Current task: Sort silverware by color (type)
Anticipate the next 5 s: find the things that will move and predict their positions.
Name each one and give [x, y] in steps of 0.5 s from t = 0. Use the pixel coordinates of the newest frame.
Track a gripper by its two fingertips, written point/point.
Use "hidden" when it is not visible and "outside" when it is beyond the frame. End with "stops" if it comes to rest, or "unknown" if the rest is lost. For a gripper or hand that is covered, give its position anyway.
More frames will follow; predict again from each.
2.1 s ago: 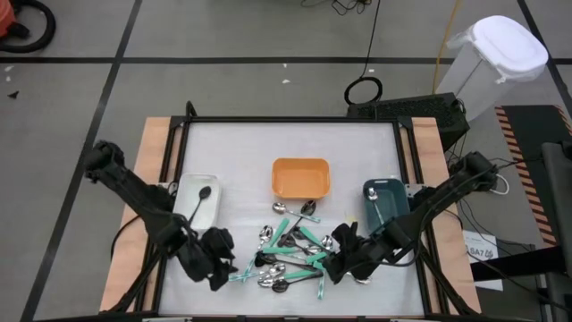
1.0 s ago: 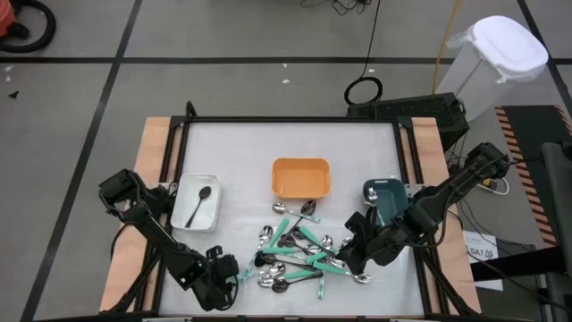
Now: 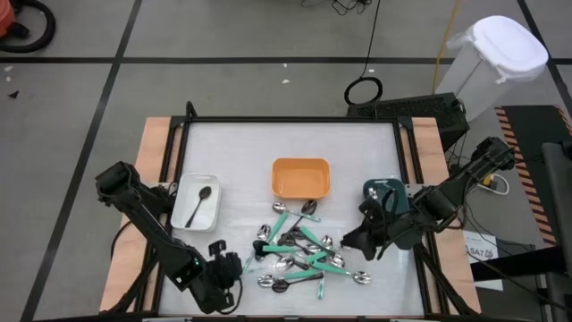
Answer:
spoon with teal patterned handle: [267, 269] [290, 215] [304, 137] [313, 141] [320, 147] [324, 149] [326, 156] [361, 160] [374, 177] [388, 194] [393, 206]
robot's left gripper: [240, 272]/[241, 275] [271, 221]/[273, 224] [292, 162]/[295, 164] [300, 166]/[303, 168] [309, 169]/[312, 171] [311, 172]/[313, 174] [307, 173]/[316, 179] [297, 191]/[312, 204] [288, 199]/[301, 213] stops
robot's right gripper: [340, 242]/[343, 238] [339, 197]/[340, 195] [343, 164]/[344, 166] [337, 139]/[338, 141] [323, 148]/[325, 149] [315, 153]/[316, 153] [319, 158]/[320, 158] [352, 167]/[352, 166] [380, 190]/[381, 190] [390, 193]/[391, 192] [390, 207]/[392, 206]

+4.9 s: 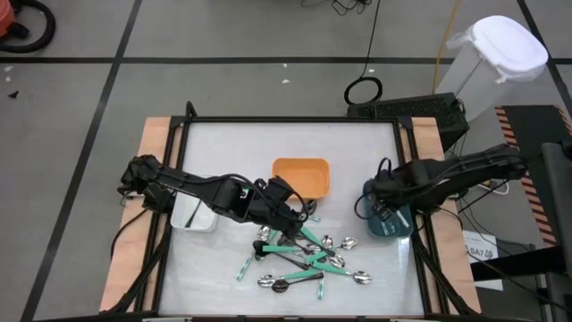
spoon with teal patterned handle: [392, 204] [394, 212] [399, 225] [397, 225] [395, 224] [394, 223] [390, 222] [389, 221] [386, 218] [382, 213] [381, 212]
robot's left gripper: [287, 198]/[301, 213] [288, 199]/[301, 213] [287, 201]/[301, 215] [286, 208]/[299, 223] [286, 207]/[299, 224] [285, 213]/[297, 230] stops
robot's right gripper: [390, 204]/[391, 203] [391, 210]/[393, 209] [391, 213]/[393, 212] [398, 222]/[402, 218] [397, 226]/[406, 218] [397, 225]/[400, 222] [394, 225]/[398, 222] [394, 224]/[396, 223] [389, 222]/[390, 221] [388, 212]/[389, 212] [387, 211]/[393, 208]

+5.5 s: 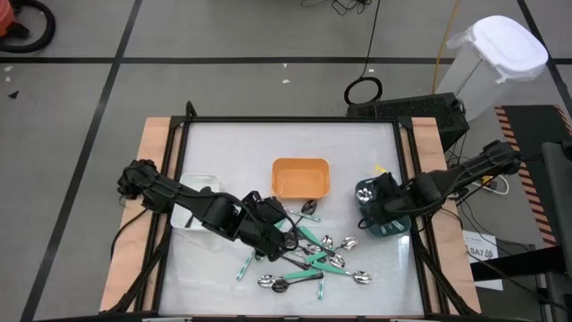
spoon with teal patterned handle: [255, 250] [255, 250] [255, 250] [255, 250] [255, 250] [255, 250] [258, 247] [283, 220] [312, 188] [329, 182] [335, 180]
robot's left gripper: [277, 214]/[287, 232] [272, 221]/[280, 240] [256, 234]/[268, 249] [243, 253]/[254, 265] [239, 258]/[249, 268] [246, 259]/[252, 264] [248, 255]/[249, 256] [270, 241]/[271, 242] [312, 205]/[313, 205] [332, 197]/[333, 198] [339, 197]/[340, 197]
robot's right gripper: [372, 207]/[380, 203] [350, 217]/[355, 212] [357, 241]/[361, 234] [368, 248]/[371, 240] [373, 255]/[376, 247] [374, 256]/[376, 247] [373, 256]/[376, 248] [363, 252]/[366, 244] [347, 242]/[349, 234] [337, 226]/[340, 216] [331, 217]/[335, 208]

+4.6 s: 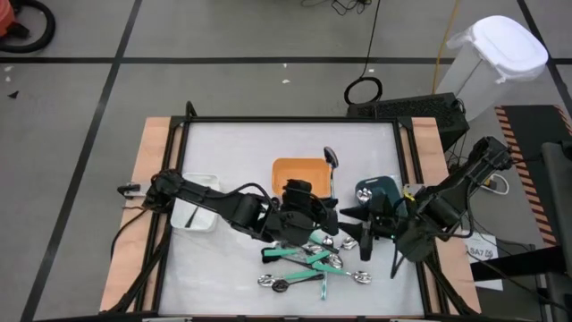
spoon with teal patterned handle: [333, 181] [336, 180] [335, 188] [359, 199] [382, 202] [382, 209] stops
robot's left gripper: [335, 198]/[336, 198] [339, 197]/[340, 198] [336, 202]/[342, 205] [321, 228]/[331, 237] [296, 224]/[304, 236] [295, 216]/[302, 229] [295, 216]/[302, 229] [295, 216]/[302, 229] [294, 219]/[300, 232] [293, 218]/[298, 232] [292, 237]/[296, 251]
robot's right gripper: [335, 222]/[339, 211] [331, 214]/[334, 208] [339, 215]/[339, 213] [368, 225]/[369, 224] [402, 225]/[403, 224] [404, 229]/[406, 227] [396, 224]/[399, 222] [398, 218]/[405, 214] [382, 218]/[392, 213] [359, 224]/[366, 218] [350, 238]/[355, 230]

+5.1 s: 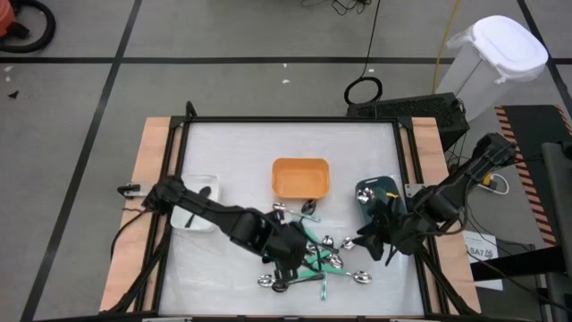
spoon with mint green handle: [292, 251] [292, 251] [292, 251] [292, 251] [292, 251] [292, 251] [292, 251] [294, 251] [296, 253] [307, 250] [312, 226]
spoon with mint green handle: [331, 251] [331, 251] [331, 251] [331, 251] [331, 251] [331, 251] [331, 251] [332, 250] [334, 247] [340, 241] [345, 246]
robot's left gripper: [291, 242]/[294, 256] [292, 256]/[295, 270] [293, 260]/[292, 275] [293, 244]/[292, 257] [274, 244]/[274, 257] [279, 250]/[279, 263] [280, 250]/[281, 263] [280, 253]/[281, 259] [285, 254]/[285, 259] [290, 253]/[290, 259] [295, 228]/[295, 233]
robot's right gripper: [352, 242]/[357, 234] [366, 262]/[369, 252] [370, 264]/[371, 254] [372, 266]/[374, 256] [372, 263]/[375, 253] [371, 260]/[374, 251] stops

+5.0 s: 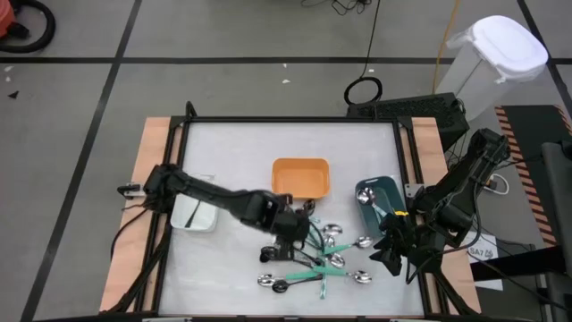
spoon with mint green handle: [312, 226] [300, 193] [300, 178] [300, 180] stops
robot's left gripper: [295, 228]/[295, 233] [288, 188]/[287, 193] [288, 171]/[288, 176] [289, 175]/[288, 179] [290, 175]/[288, 181] [289, 172]/[288, 181] [304, 188]/[307, 198] [316, 234]/[319, 245] [329, 253]/[332, 268] [325, 246]/[329, 261] [322, 250]/[325, 257]
robot's right gripper: [370, 258]/[374, 249] [369, 256]/[373, 248] [367, 254]/[372, 246] [362, 247]/[368, 240] [360, 246]/[366, 239] [360, 246]/[366, 239] [363, 251]/[368, 243] [370, 260]/[373, 250] [378, 269]/[380, 259] stops

